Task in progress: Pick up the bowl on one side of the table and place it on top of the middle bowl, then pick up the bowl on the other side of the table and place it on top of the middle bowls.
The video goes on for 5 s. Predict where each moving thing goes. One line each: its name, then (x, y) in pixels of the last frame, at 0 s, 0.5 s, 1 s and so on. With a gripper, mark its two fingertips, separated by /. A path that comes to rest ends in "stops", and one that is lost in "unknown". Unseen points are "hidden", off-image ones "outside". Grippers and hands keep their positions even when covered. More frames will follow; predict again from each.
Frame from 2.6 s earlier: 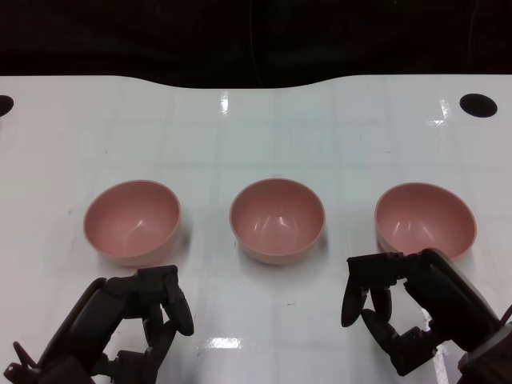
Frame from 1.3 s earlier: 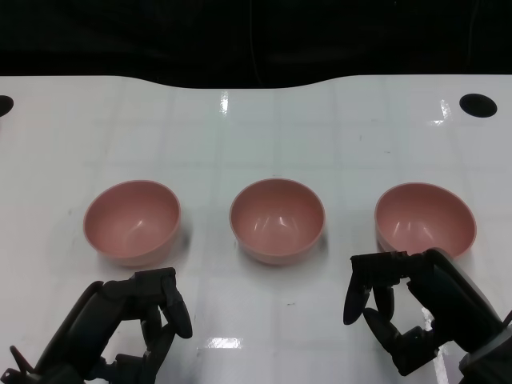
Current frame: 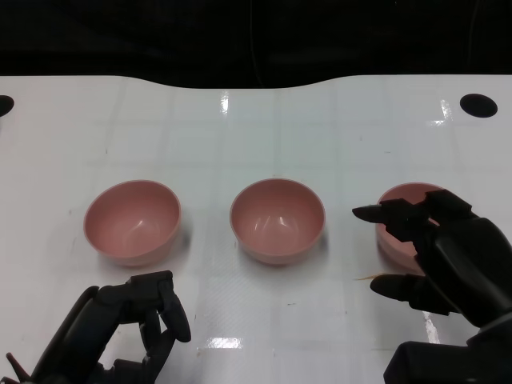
pink bowl: (425, 226) (425, 226) (425, 226) (425, 227) (424, 226) (414, 218) (393, 198) (351, 177) (312, 173) (288, 178) (294, 187)
right gripper: (370, 285)/(352, 211) (389, 290)/(370, 205) (395, 287)/(379, 206) (399, 288)/(388, 223) (396, 285)/(389, 236) (384, 267)/(382, 227) (359, 244)/(364, 208) (326, 228)/(333, 191) (300, 227)/(300, 190) (285, 232)/(276, 199) (297, 242)/(281, 214)

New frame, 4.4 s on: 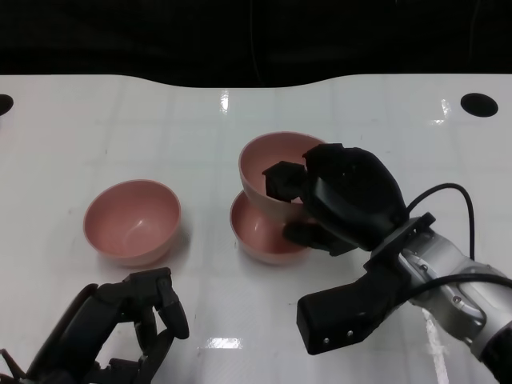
pink bowl: (287, 177) (294, 186) (281, 207) (275, 214) stops
left gripper: (172, 329)/(185, 338) (179, 326)/(192, 335) (184, 326)/(197, 335) (187, 324)/(200, 333) (186, 322)/(199, 332) (182, 321)/(196, 330) (177, 315)/(190, 322) (181, 310)/(194, 281) (178, 299)/(185, 231) (160, 280)/(156, 188) (151, 276)/(149, 201)
right gripper: (283, 231)/(275, 197) (295, 240)/(280, 212) (289, 251)/(260, 212) (286, 251)/(250, 201) (288, 258)/(257, 186) (308, 282)/(279, 198) (329, 287)/(302, 236) (350, 286)/(326, 281) (362, 287)/(344, 307) (362, 288)/(352, 309) (361, 293)/(353, 314)

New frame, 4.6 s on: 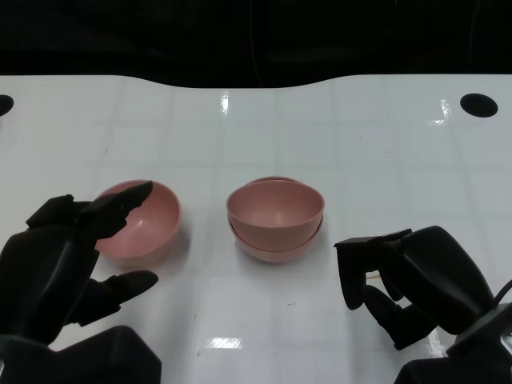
pink bowl: (132, 223) (132, 223) (132, 223) (132, 223) (114, 233) (116, 225) (125, 187) (140, 158) (193, 153) (241, 152) (268, 151)
left gripper: (158, 278)/(152, 182) (150, 276)/(149, 204) (142, 275)/(146, 225) (141, 274)/(147, 234) (143, 275)/(142, 252) (147, 268)/(146, 242) (153, 237)/(154, 208) (163, 214)/(162, 181) (181, 200)/(183, 186) (199, 188)/(206, 187) (217, 173)/(226, 174)
right gripper: (362, 288)/(353, 309) (361, 294)/(352, 314) (360, 301)/(352, 320) (359, 303)/(352, 322) (358, 306)/(350, 326) (358, 306)/(350, 326) (360, 305)/(352, 324) (359, 305)/(349, 325) stops

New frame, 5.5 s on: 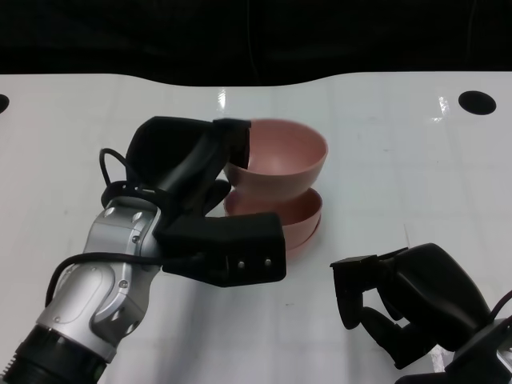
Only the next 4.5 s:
pink bowl: (274, 161) (266, 190) (262, 186) (266, 188) (272, 191) stops
left gripper: (230, 183)/(242, 169) (230, 205)/(246, 185) (230, 203)/(247, 184) (228, 208)/(243, 191) (227, 234)/(258, 172) (220, 260)/(247, 181) (213, 283)/(230, 199) (205, 307)/(212, 217) (182, 306)/(202, 290) (162, 307)/(187, 309)
right gripper: (358, 309)/(350, 328) (358, 309)/(350, 328) (358, 309)/(350, 328) (358, 309)/(349, 329) (358, 310)/(349, 329) (359, 310)/(348, 326) (359, 309)/(345, 323) (360, 309)/(343, 320) (361, 308)/(341, 313) (357, 308)/(340, 312)

